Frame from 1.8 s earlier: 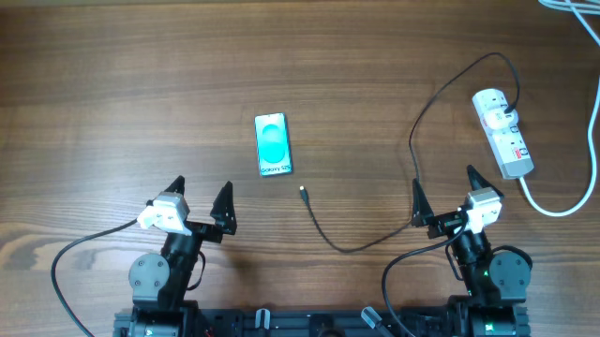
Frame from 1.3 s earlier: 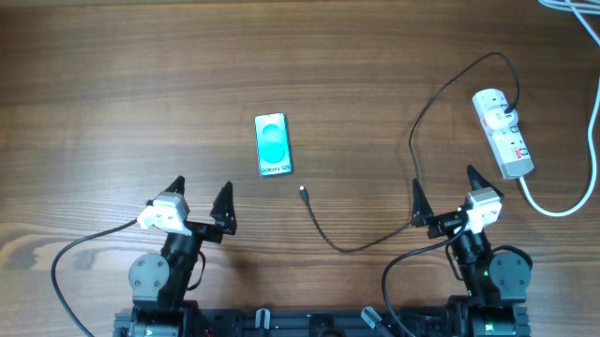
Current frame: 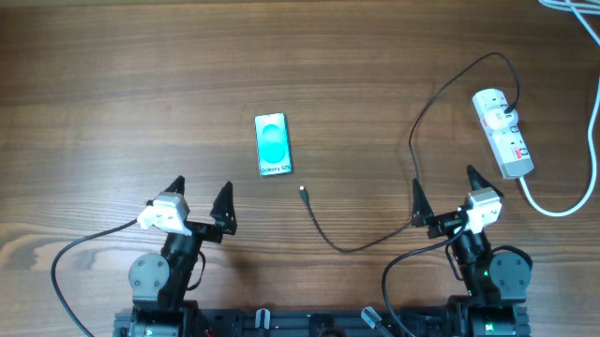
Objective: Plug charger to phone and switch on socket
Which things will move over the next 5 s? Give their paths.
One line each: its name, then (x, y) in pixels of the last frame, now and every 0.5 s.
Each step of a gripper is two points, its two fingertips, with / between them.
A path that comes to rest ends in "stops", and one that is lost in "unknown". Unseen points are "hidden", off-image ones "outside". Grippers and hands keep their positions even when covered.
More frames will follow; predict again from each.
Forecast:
robot's left gripper: (184, 177)/(229, 183) (184, 177)/(229, 183) (184, 177)/(229, 183) (184, 177)/(229, 183) (184, 177)/(229, 183) (184, 177)/(229, 183) (184, 177)/(229, 183) (183, 177)/(227, 182) (179, 168)/(223, 179) (214, 145)/(254, 124) (222, 145)/(260, 120)

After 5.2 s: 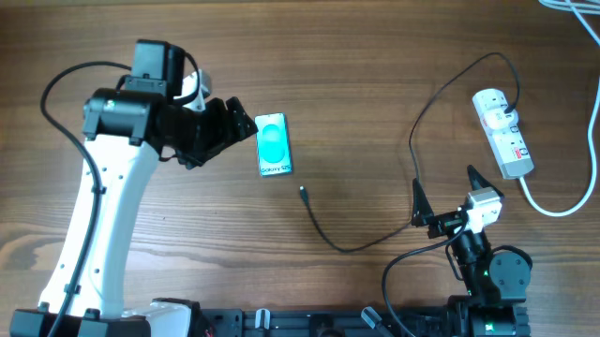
phone with turquoise screen: (273, 144) (273, 144) (273, 144) (273, 144) (269, 155) (268, 168) (268, 168) (268, 168) (270, 166) (285, 166) (295, 168)
robot's left gripper: (222, 149)/(257, 129) (234, 164)/(278, 146) (247, 159)/(288, 146) (254, 151)/(292, 139) (256, 167)/(285, 160) (254, 178)/(295, 169) (253, 173)/(294, 163) (254, 170)/(282, 161) (256, 169)/(282, 161) (282, 165)/(305, 158) (287, 168)/(310, 160)
robot's right gripper: (416, 180)/(466, 167) (416, 180)/(466, 167) (416, 180)/(466, 167) (416, 180)/(466, 167) (416, 180)/(466, 167) (416, 180)/(466, 167) (416, 180)/(466, 167) (416, 180)/(466, 167) (415, 181)/(465, 167) (382, 185)/(410, 167) (327, 171)/(341, 170)

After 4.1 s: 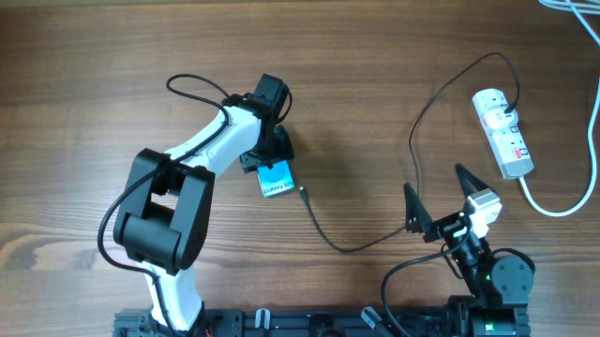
phone with turquoise screen: (272, 165) (289, 167) (295, 168) (298, 166) (297, 157) (290, 137) (284, 122) (284, 114) (283, 106) (282, 106) (269, 138)
robot's left gripper: (260, 166)/(286, 158) (285, 167)/(308, 159) (287, 168)/(310, 160) (287, 170)/(310, 162) (284, 169)/(314, 158) (277, 140)/(304, 126) (292, 112)/(299, 110) (295, 107)/(298, 108) (295, 108)/(297, 108) (295, 106)/(296, 106) (258, 140)/(259, 139)
robot's right gripper: (407, 184)/(454, 166) (373, 165)/(395, 158) (313, 180)/(333, 177) (290, 185)/(307, 179) (301, 181)/(303, 181) (291, 145)/(291, 145) (290, 146)/(290, 146) (288, 135)/(288, 135) (286, 127)/(286, 128) (287, 127)/(286, 127) (303, 155)/(315, 165)

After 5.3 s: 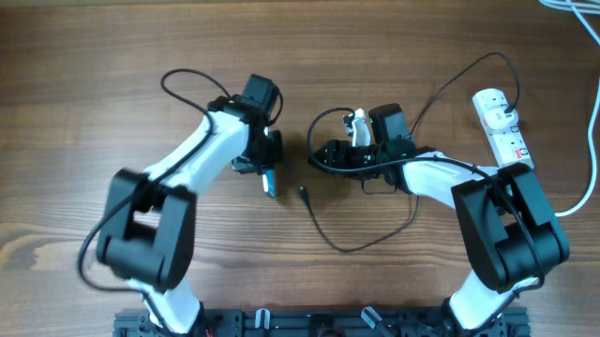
phone with turquoise screen: (265, 168) (265, 169) (262, 161) (251, 135) (251, 145) (256, 146) stops
black charger cable: (414, 161) (414, 161) (414, 161) (414, 161) (414, 161) (414, 161) (414, 161) (421, 157) (428, 154) (432, 152) (437, 150)
robot's left gripper: (268, 165)/(269, 165) (264, 171)/(271, 169) (267, 165)/(268, 165) (260, 134)/(261, 133) (259, 147)/(260, 146) (265, 147)/(266, 146) stops
robot's right gripper: (311, 161)/(330, 166) (311, 159)/(332, 164) (319, 163)/(335, 166) (302, 199)/(325, 189) (322, 219)/(346, 205) (313, 210)/(338, 193) (306, 215)/(325, 203) (313, 211)/(317, 208) (349, 190)/(349, 190) (343, 177)/(362, 171) (352, 171)/(360, 170)

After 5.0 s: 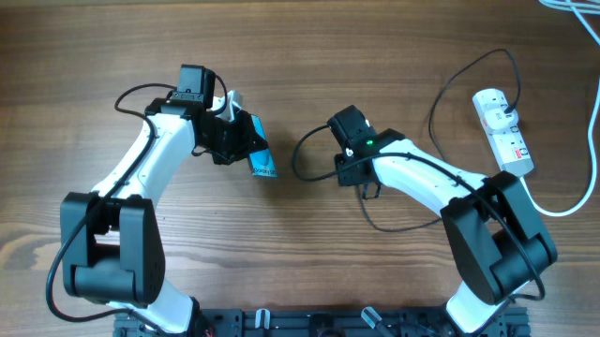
phone with turquoise screen: (257, 146) (257, 146) (257, 146) (252, 126) (246, 100) (246, 81) (269, 89) (276, 95) (280, 101) stops
black charger cable: (437, 150) (436, 150) (436, 150) (427, 149) (416, 148) (408, 148) (410, 149) stops
robot's left gripper: (265, 147)/(266, 146) (265, 147)/(266, 146) (265, 147)/(266, 146) (269, 134)/(269, 133) (266, 79)/(266, 79) (263, 72)/(264, 72) (284, 82)/(284, 81) (295, 99)/(296, 99) (301, 103)/(301, 103) (301, 103)/(301, 103) (301, 99)/(301, 98)
robot's right gripper: (352, 171)/(360, 170) (353, 170)/(353, 170) (352, 172)/(354, 172) (346, 176)/(347, 176) (306, 171)/(306, 170) (300, 157)/(300, 157) (302, 160)/(301, 160) (304, 166)/(304, 166) (305, 170)/(305, 170) (306, 171)/(305, 170) (306, 176)/(306, 176)

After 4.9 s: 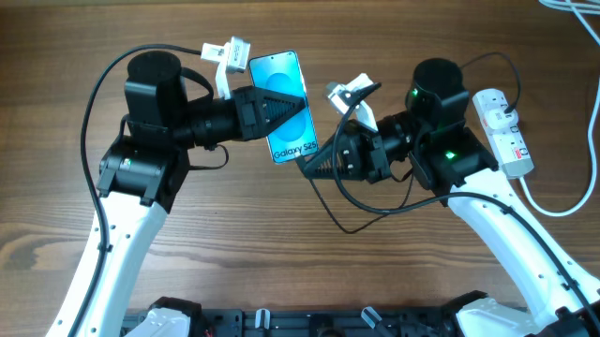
phone with turquoise screen: (283, 107) (279, 90) (273, 82) (270, 83) (271, 84) (273, 84) (274, 83) (275, 81) (277, 81) stops
robot's left gripper: (301, 103)/(301, 103) (296, 87)/(297, 86) (287, 75)/(288, 75) (288, 79)/(288, 79) (288, 79)/(289, 79) (293, 80)/(294, 80) (294, 79)/(294, 79) (294, 78)/(294, 78) (292, 72)/(292, 72) (299, 79)/(299, 79) (302, 80)/(303, 80)
robot's right gripper: (306, 173)/(306, 172) (303, 169)/(303, 169) (301, 161)/(301, 161) (301, 159)/(301, 159) (301, 158)/(301, 157) (301, 159)/(301, 159) (302, 158)/(302, 158) (304, 155)/(304, 154) (302, 146)/(302, 146) (304, 151)/(303, 151) (305, 152)/(305, 152)

